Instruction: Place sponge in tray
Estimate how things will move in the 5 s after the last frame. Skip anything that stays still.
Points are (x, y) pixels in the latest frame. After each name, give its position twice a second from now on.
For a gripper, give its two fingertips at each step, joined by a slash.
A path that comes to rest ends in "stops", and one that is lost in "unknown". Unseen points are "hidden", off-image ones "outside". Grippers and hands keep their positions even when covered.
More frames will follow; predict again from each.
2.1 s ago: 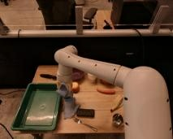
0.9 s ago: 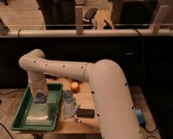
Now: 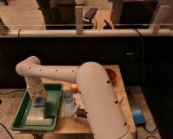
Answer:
blue sponge: (39, 101) (41, 101) (42, 101) (42, 102) (41, 102) (42, 104) stops
robot's right gripper: (38, 103)/(37, 104) (41, 104)/(39, 104) (41, 104)/(40, 104) (44, 104)/(37, 105) (50, 102)/(30, 106) stops

